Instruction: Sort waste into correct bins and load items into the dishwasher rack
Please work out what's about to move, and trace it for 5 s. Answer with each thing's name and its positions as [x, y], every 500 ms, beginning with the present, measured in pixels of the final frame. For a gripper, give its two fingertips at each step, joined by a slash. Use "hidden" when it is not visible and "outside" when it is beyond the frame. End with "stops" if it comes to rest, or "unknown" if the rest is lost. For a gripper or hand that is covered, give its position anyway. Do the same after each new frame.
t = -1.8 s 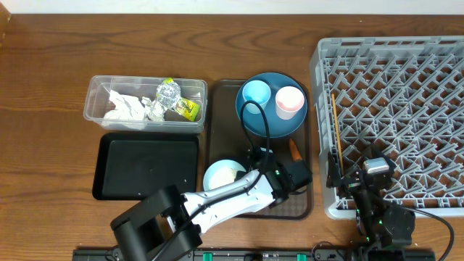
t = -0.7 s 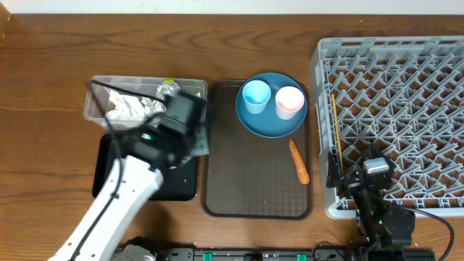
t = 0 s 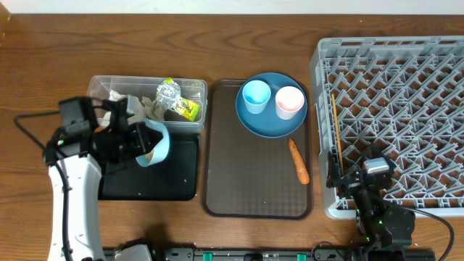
light blue bowl: [152, 144] [150, 144] [150, 143] [152, 143] [154, 145] [154, 145] [149, 141] [152, 139] [167, 143] [180, 148] [210, 165]
white rice: [147, 150] [144, 163] [143, 173] [146, 172] [147, 171] stops
robot's left gripper: [162, 134]/[162, 133] [145, 145]/[146, 144] [145, 138]/[145, 138] [145, 137]/[145, 136] [144, 136]/[144, 136] [143, 136]/[143, 136] [143, 136]/[143, 135] [153, 129]/[153, 129] [187, 142]/[187, 142] [204, 152]/[205, 152] [243, 179]/[244, 179]

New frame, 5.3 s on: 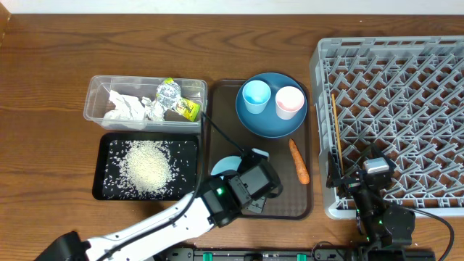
light blue bowl: [231, 177] [235, 181] [239, 186] stops
pink cup: [289, 102] [289, 102] [289, 102] [289, 102] [289, 102] [289, 102] [289, 102] [289, 102] [289, 102] [289, 102] [291, 112]
robot's left gripper: [258, 188]/[259, 188] [259, 190]/[261, 191] [256, 184]/[273, 189] [275, 137]/[294, 140] [240, 139]/[269, 140] [251, 128]/[277, 129] [245, 124]/[264, 123] [239, 126]/[253, 121] [240, 125]/[252, 120] [243, 126]/[252, 122] [247, 128]/[249, 128]

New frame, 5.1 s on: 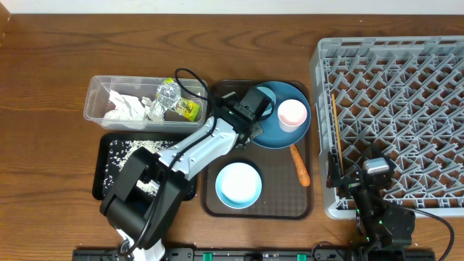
robot's left gripper: [247, 131]/[248, 130] [246, 134]/[256, 130] [250, 129]/[265, 126] [301, 170]/[317, 171] [303, 172]/[319, 171] [304, 173]/[319, 171] [300, 178]/[314, 176] [299, 178]/[311, 177] [284, 186]/[296, 186] [277, 188]/[294, 188] [280, 184]/[287, 185]

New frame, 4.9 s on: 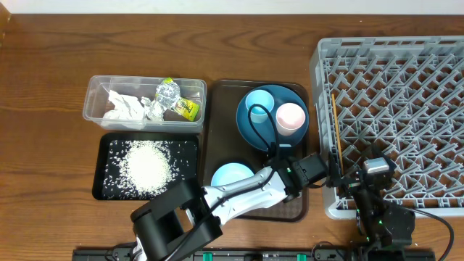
robot's left gripper: [280, 185]/[287, 185] [281, 182]/[289, 182] [244, 166]/[253, 165] [183, 159]/[191, 156] [169, 169]/[177, 166] [171, 170]/[178, 167] [171, 171]/[178, 169] [174, 176]/[182, 173] [175, 176]/[184, 173] [176, 173]/[185, 170] [177, 172]/[186, 169]

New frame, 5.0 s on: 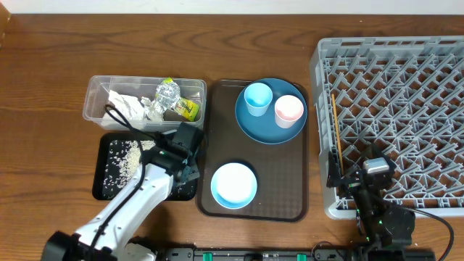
robot's left gripper: [177, 172]/[186, 169] [176, 173]/[188, 170] [184, 154]/[198, 153] [193, 140]/[222, 138] [190, 141]/[226, 138] stops
robot's right gripper: [330, 153]/[369, 145] [330, 153]/[369, 145] [330, 153]/[369, 145] [330, 153]/[369, 145] [330, 153]/[369, 145] [336, 151]/[375, 145] [344, 137]/[386, 136] [331, 144]/[356, 142] [293, 168]/[307, 163] [255, 177]/[269, 170] [254, 181]/[260, 178]

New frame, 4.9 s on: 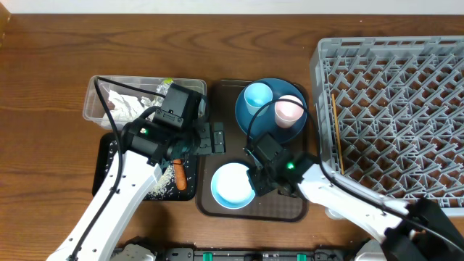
light blue bowl: [233, 186] [242, 184] [251, 173] [275, 157] [331, 107] [388, 71] [426, 49] [402, 59] [388, 67] [376, 84] hidden
robot's right gripper: [251, 181]/[262, 176] [256, 178]/[256, 178] [270, 165]/[270, 165] [296, 146]/[296, 146] [361, 107]/[361, 107] [436, 54]/[436, 54] [435, 55]/[435, 55] [409, 59]/[409, 59] [390, 67]/[395, 66] [363, 74]/[380, 68] [364, 66]/[384, 60]

